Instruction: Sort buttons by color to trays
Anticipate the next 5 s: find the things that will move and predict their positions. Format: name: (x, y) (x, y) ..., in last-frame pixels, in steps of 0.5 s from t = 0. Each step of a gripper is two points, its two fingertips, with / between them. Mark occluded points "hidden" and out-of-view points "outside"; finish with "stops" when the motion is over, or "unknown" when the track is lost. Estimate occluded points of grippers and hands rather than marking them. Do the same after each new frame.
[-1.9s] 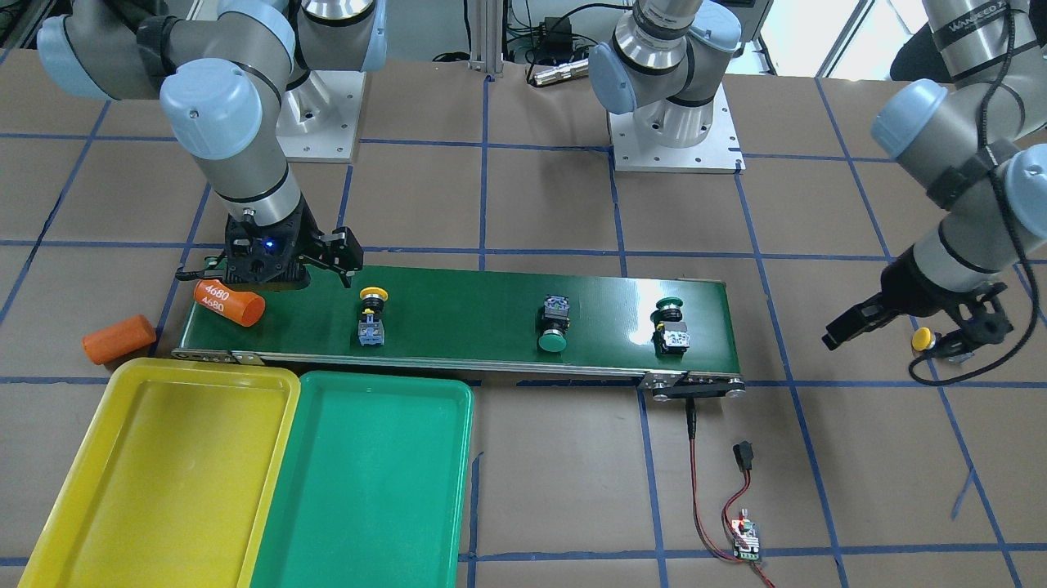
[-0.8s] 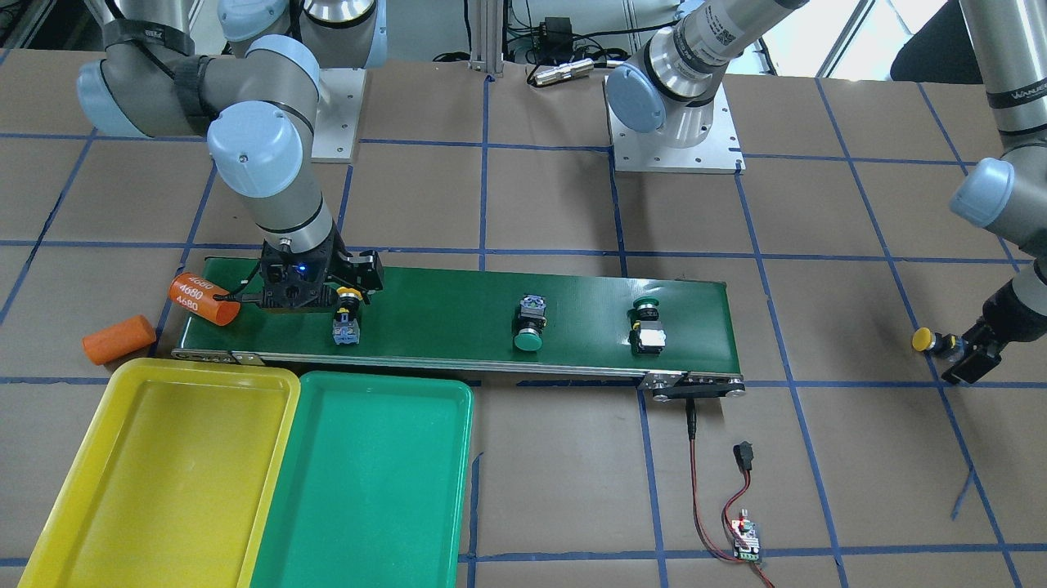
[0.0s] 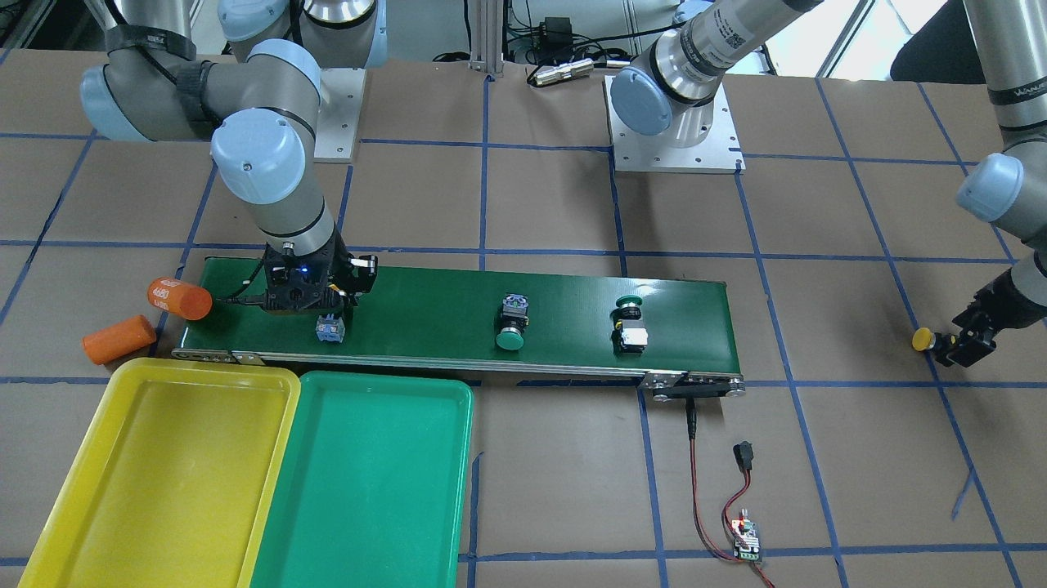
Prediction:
yellow push button: (332, 315) (318, 324) (263, 350) (185, 385) (180, 394) (174, 402) stops
green push button: (512, 322) (499, 321) (486, 320) (474, 320) (464, 320) (453, 319) (442, 319) (432, 318) (420, 318) (409, 317) (399, 317)
green push button: (630, 323) (617, 323) (605, 323) (594, 323) (583, 323) (572, 322) (562, 321) (551, 320) (540, 320) (529, 320) (519, 319)
yellow push button: (937, 343) (937, 341) (934, 346) (929, 356) (847, 344) (764, 332) (697, 323) (675, 323) (663, 322) (652, 322) (641, 321)
orange cylinder with white lettering: (180, 297) (160, 281) (152, 274) stops
robot's left gripper: (953, 326)/(938, 361) (939, 333)/(929, 356) (954, 335)/(948, 348) (924, 352)/(911, 361) (850, 353)/(830, 355) (755, 339)/(734, 337) (694, 317)/(674, 315) (679, 320)/(659, 319) (708, 316)/(653, 313) (732, 271)/(661, 262) (748, 243)/(670, 232)
robot's right gripper: (353, 299)/(325, 301) (342, 306)/(320, 308) (285, 336)/(261, 338) (201, 360)/(175, 365) (163, 365)/(135, 372) (188, 347)/(121, 364) (201, 336)/(131, 353) (206, 335)/(136, 353) (227, 323)/(158, 338) (307, 291)/(242, 297) (356, 279)/(294, 275)

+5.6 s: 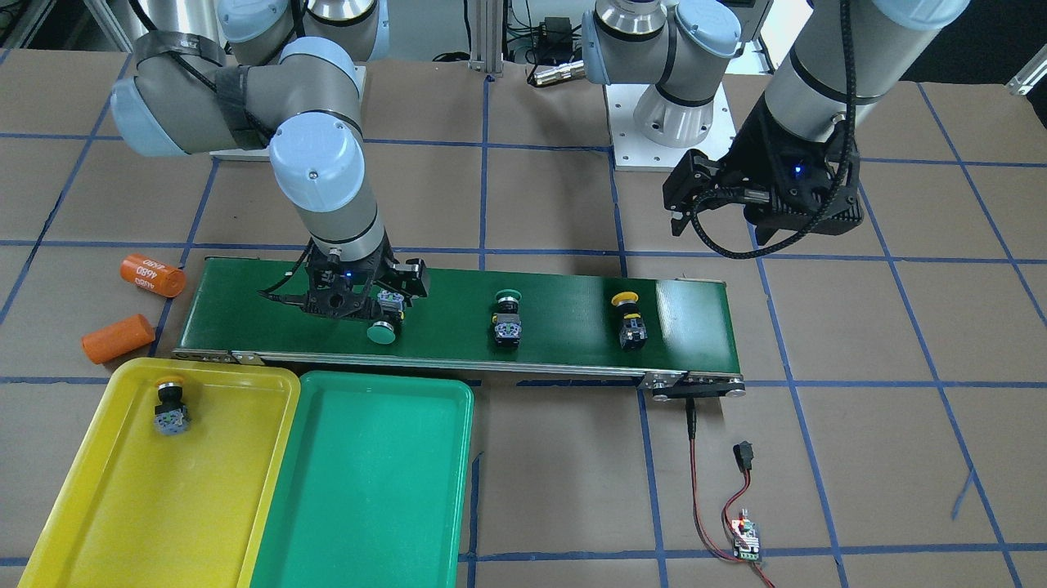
green push button: (386, 317) (367, 353) (347, 389) (327, 425) (338, 438) stops
green push button: (507, 319) (497, 318) (487, 317) (478, 317) (467, 317) (457, 316) (447, 315) (435, 315) (424, 315) (413, 315) (402, 315)
yellow push button: (628, 320) (619, 320) (610, 319) (600, 319) (588, 319) (579, 319) (569, 319) (557, 317) (547, 316) (537, 316) (526, 315)
robot's left gripper: (753, 240)/(677, 231) (753, 226)/(679, 225) (764, 245)/(690, 250) (761, 254)/(688, 258) (763, 244)/(688, 247) (760, 238)/(687, 243) (758, 230)/(686, 236) (756, 235)/(685, 241) (755, 239)/(685, 245) (763, 233)/(692, 241) (758, 222)/(688, 229)
robot's right gripper: (405, 298)/(348, 293) (404, 298)/(363, 295) (372, 330)/(345, 329) (350, 403)/(319, 402) (360, 390)/(312, 388) (348, 314)/(302, 317) (314, 277)/(272, 280) (317, 274)/(273, 276) (378, 279)/(338, 279) (412, 290)/(372, 290) (415, 301)/(375, 300)

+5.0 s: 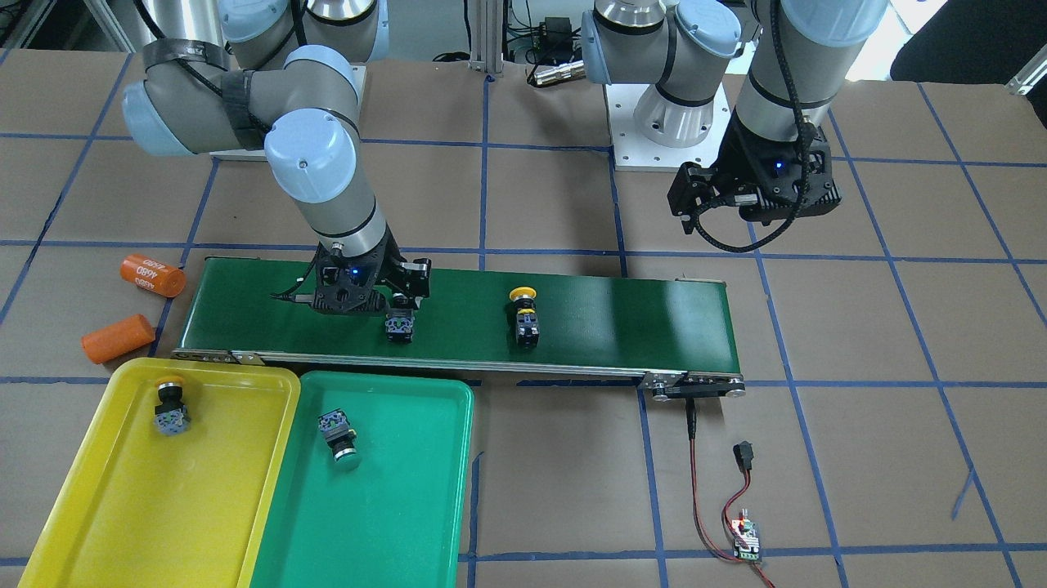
green push button: (401, 315) (383, 318) (387, 351) (393, 387) (398, 416) stops
yellow push button: (525, 315) (513, 315) (502, 315) (490, 314) (479, 313) (468, 313) (457, 312) (448, 312) (437, 312) (423, 313) (361, 340)
robot's left gripper: (758, 222)/(688, 229) (760, 226)/(690, 234) (759, 230)/(689, 237) (760, 235)/(690, 241) (766, 235)/(695, 241) (767, 232)/(696, 239) (766, 237)/(695, 244) stops
robot's right gripper: (413, 302)/(373, 301) (395, 314)/(369, 313) (383, 363)/(355, 362) (364, 402)/(332, 401) (347, 362)/(286, 364) (318, 292)/(266, 291) (359, 277)/(309, 275) (428, 280)/(376, 277) (442, 288)/(390, 286) (440, 300)/(393, 300) (398, 325)/(376, 324)

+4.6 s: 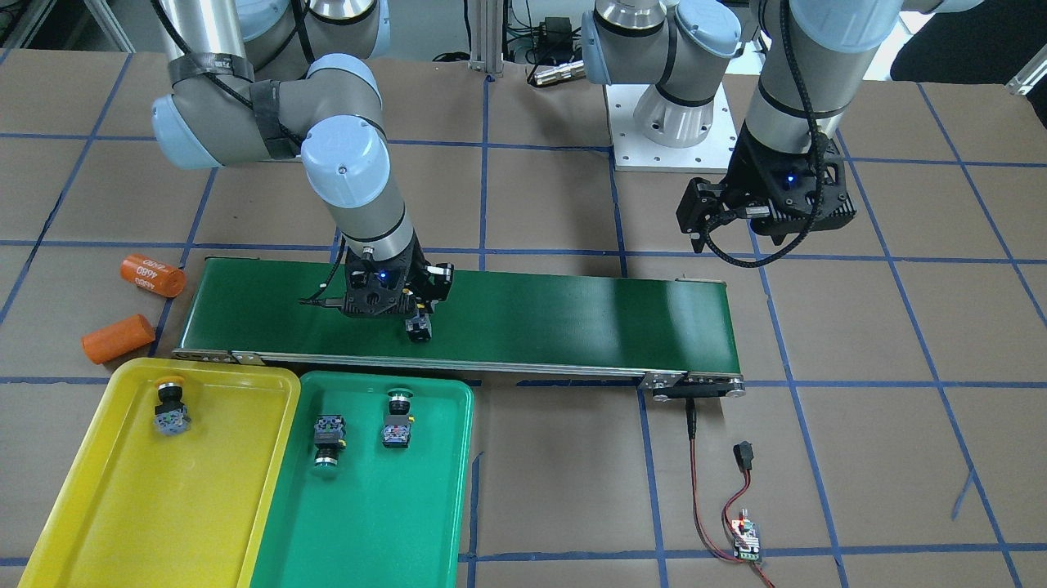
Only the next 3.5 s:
yellow push button: (419, 314) (338, 351) (258, 388) (226, 407) (236, 410) stops
robot's right gripper: (431, 305)/(398, 305) (369, 340)/(346, 339) (248, 389)/(222, 390) (230, 387)/(174, 393) (267, 294)/(186, 305) (302, 191)/(215, 204) (299, 181)/(211, 193) (301, 177)/(213, 190)

